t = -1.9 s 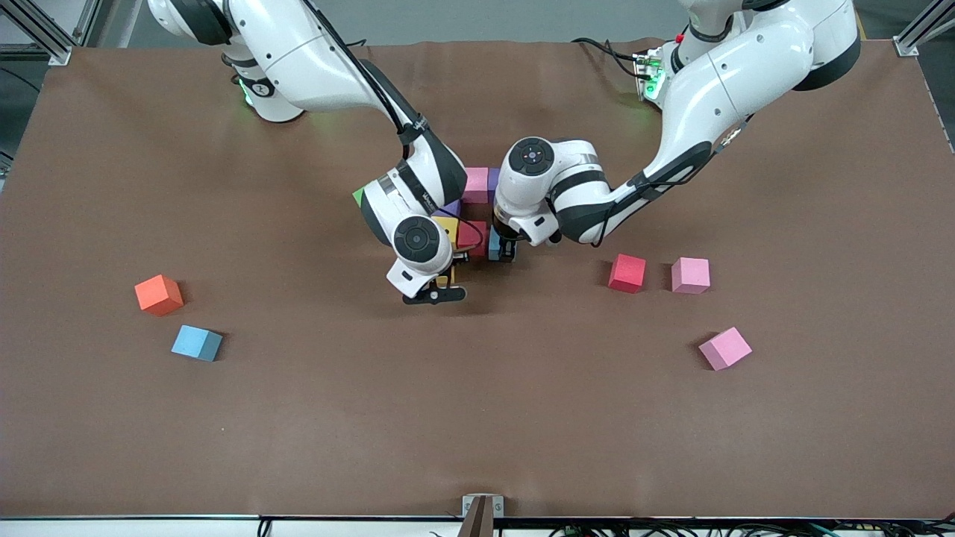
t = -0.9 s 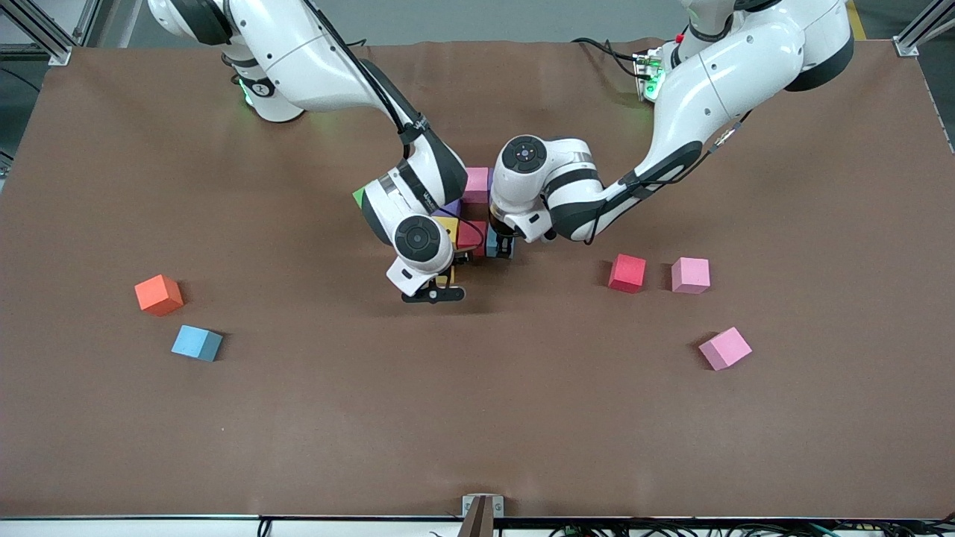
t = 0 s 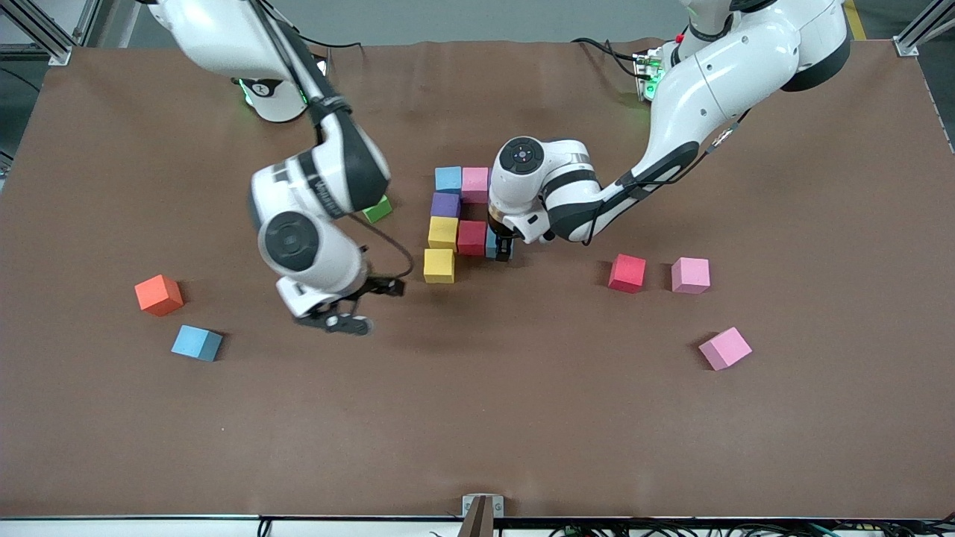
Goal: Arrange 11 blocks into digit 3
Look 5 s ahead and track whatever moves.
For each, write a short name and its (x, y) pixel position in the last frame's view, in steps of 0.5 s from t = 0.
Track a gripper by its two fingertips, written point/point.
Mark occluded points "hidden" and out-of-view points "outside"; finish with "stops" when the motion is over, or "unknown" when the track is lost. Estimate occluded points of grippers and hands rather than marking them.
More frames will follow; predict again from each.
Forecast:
light blue block: (197, 343) (197, 343) (197, 343) (197, 343) (197, 343) (197, 343) (197, 343) (197, 343) (197, 343) (207, 333) (280, 337)
red block: (627, 273) (627, 273) (627, 273) (627, 273) (627, 273) hidden hidden hidden hidden (631, 295) (622, 303)
robot's left gripper: (500, 256)/(501, 228) (497, 253)/(499, 217) (548, 264)/(549, 224) (621, 298)/(637, 260) (627, 295)/(665, 276) (617, 281)/(659, 284) (606, 275)/(647, 282) (616, 274)/(655, 282) (623, 279)/(648, 283) (619, 297)/(645, 296) (614, 312)/(638, 303)
robot's right gripper: (349, 283)/(393, 290) (251, 315)/(296, 327) (188, 328)/(232, 333) (157, 336)/(201, 338) (161, 340)/(202, 344) (165, 343)/(205, 347) (164, 346)/(204, 350) (169, 344)/(209, 347) (178, 346)/(204, 347) (188, 336)/(212, 336) (249, 347)/(275, 341)

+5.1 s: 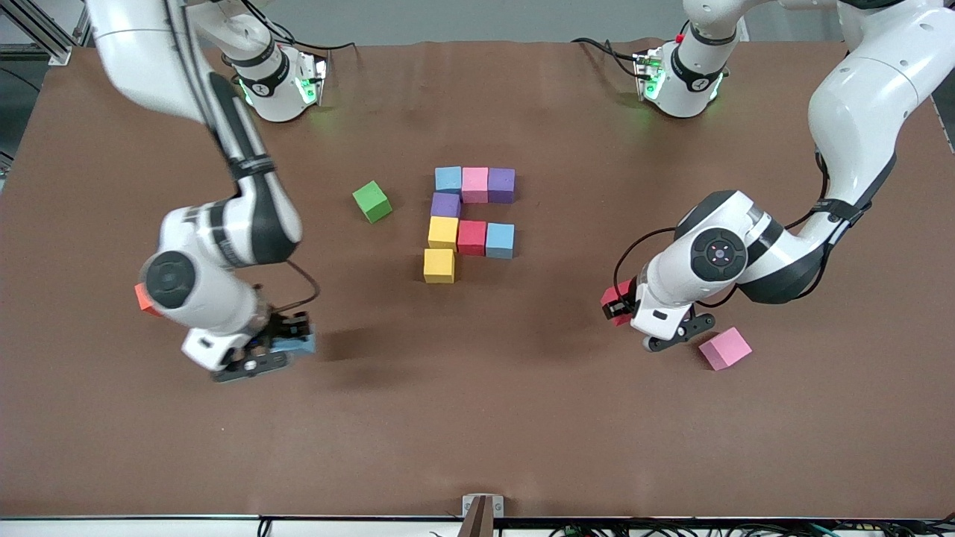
light blue block: (294, 339) (362, 326) (402, 321) (427, 312) (434, 306) (437, 300) stops
red block: (621, 304) (617, 301) (611, 296) (604, 289) (602, 279) (590, 274) (584, 272) (581, 270) stops
robot's left gripper: (613, 312)/(637, 302) (610, 313)/(631, 299) (606, 311)/(627, 296) (597, 302)/(619, 289) (594, 292)/(616, 279) (579, 284)/(602, 272) (575, 281)/(598, 269) (573, 279)/(596, 268) stops
robot's right gripper: (271, 345)/(297, 338) (341, 328)/(367, 321) (393, 318)/(418, 316) (414, 311)/(438, 309) (421, 307)/(445, 304) (426, 301)/(450, 298) (425, 298)/(448, 296) stops

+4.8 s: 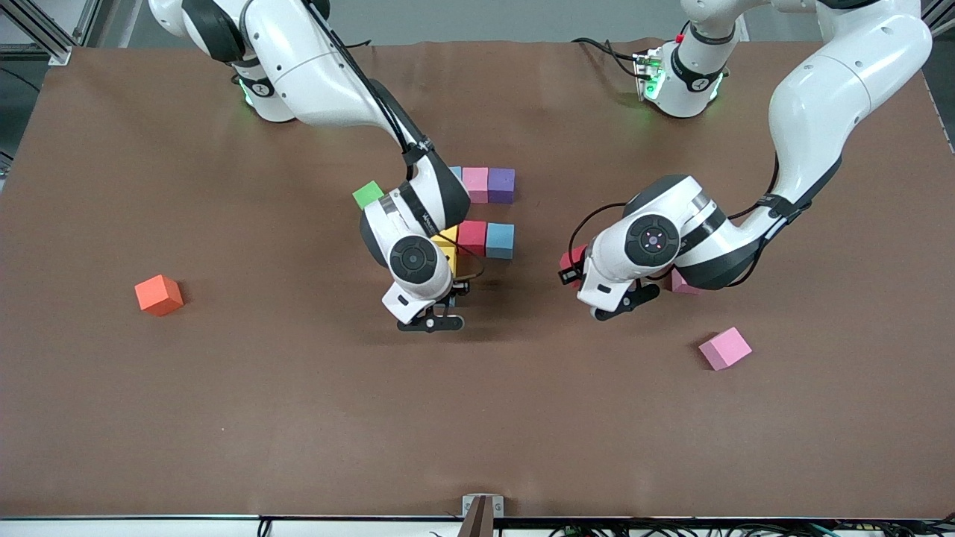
red block: (577, 265) (576, 265) (575, 265) (575, 265) (575, 265) (575, 265) (575, 265) (572, 265) (544, 272) (504, 286) (469, 295)
robot's left gripper: (570, 275)/(593, 265) (568, 274)/(592, 264) (567, 274)/(591, 263) (567, 274)/(591, 263) (568, 274)/(591, 263) (568, 274)/(592, 263) (568, 273)/(592, 263) (566, 273)/(590, 262) (537, 282)/(554, 264) (507, 301)/(513, 277) (471, 309)/(472, 285)
robot's right gripper: (429, 293)/(452, 292) (428, 292)/(451, 291) (428, 292)/(451, 291) (427, 291)/(451, 290) (427, 290)/(450, 289) (426, 292)/(449, 290) (424, 295)/(451, 293) (416, 295)/(456, 292) (406, 303)/(447, 301) (336, 333)/(380, 339) (282, 374)/(327, 383)

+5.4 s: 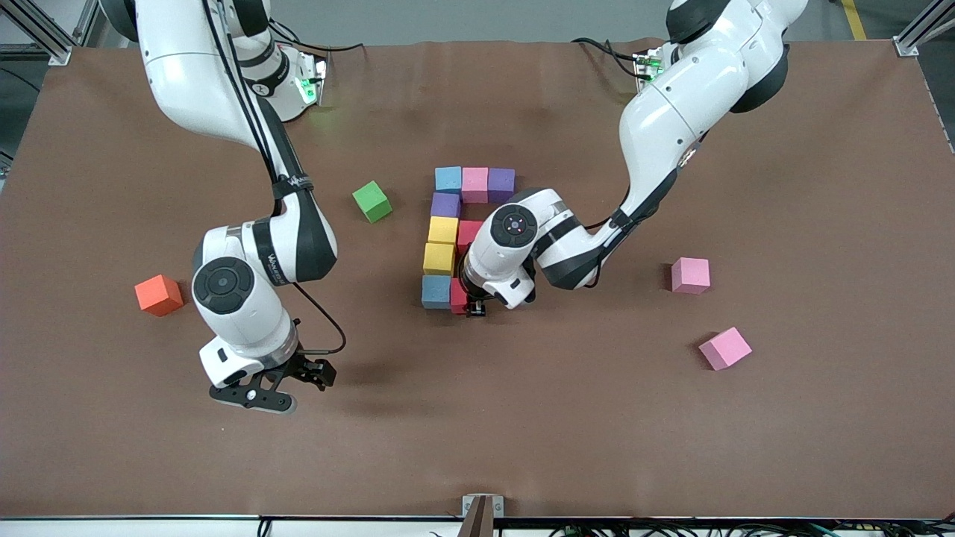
robot's left gripper: (467, 309)/(467, 285) (469, 309)/(469, 285) (467, 305)/(467, 282) (466, 309)/(468, 278) (469, 312)/(473, 273) (544, 338)/(551, 296) (632, 342)/(653, 306) (709, 356)/(742, 331) (723, 364)/(757, 345) (707, 362)/(738, 345) (696, 366)/(716, 353)
robot's right gripper: (276, 379)/(322, 387) (277, 382)/(323, 390) (275, 382)/(321, 390) (276, 380)/(321, 388) (276, 375)/(321, 383) (260, 364)/(307, 373) (178, 331)/(232, 340) (116, 313)/(172, 323) (17, 280)/(76, 290) (20, 251)/(79, 257) (20, 244)/(81, 248)

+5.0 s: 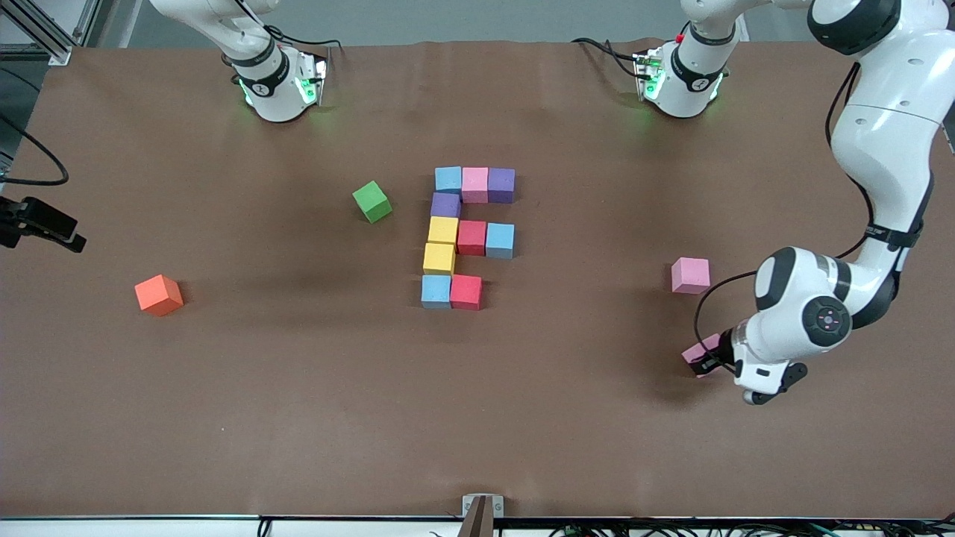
pink block: (707, 355) (615, 348) (557, 327) (523, 310) (506, 299) (498, 294) stops
robot's left gripper: (695, 366)/(714, 353) (611, 365)/(625, 344) (556, 344)/(560, 319) (518, 323)/(517, 298) (503, 311)/(501, 288) (499, 308)/(497, 285) (496, 306)/(495, 283) (496, 306)/(496, 283) (495, 308)/(495, 285) (495, 313)/(495, 282) (492, 311)/(498, 272)
robot's right gripper: (21, 243)/(82, 247) (37, 232)/(96, 235) (23, 227)/(84, 230) (36, 233)/(95, 237) (23, 233)/(84, 237) (35, 233)/(96, 235) stops

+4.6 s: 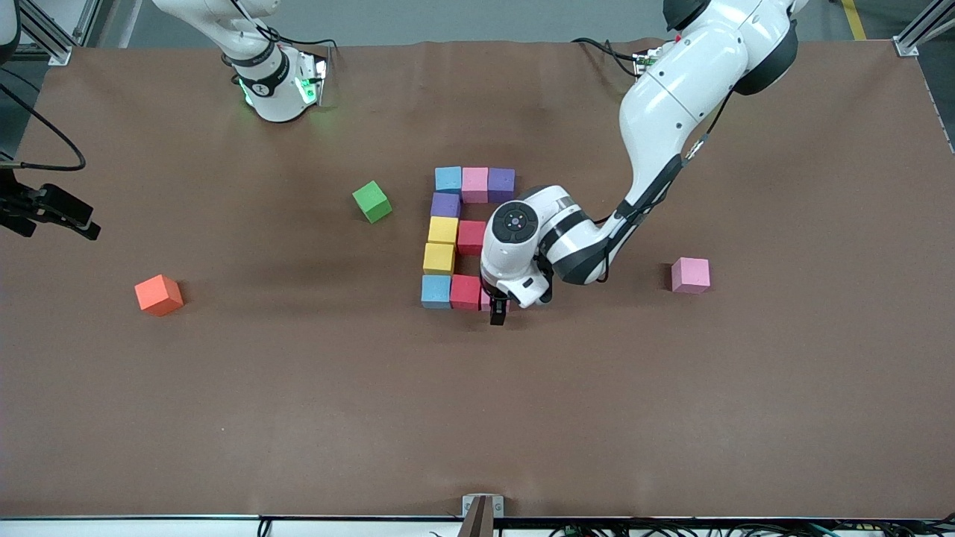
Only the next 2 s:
robot's left gripper: (494, 317)/(495, 281) (499, 306)/(509, 266) (592, 287)/(623, 247) (726, 260)/(779, 235) (789, 196)/(849, 187)

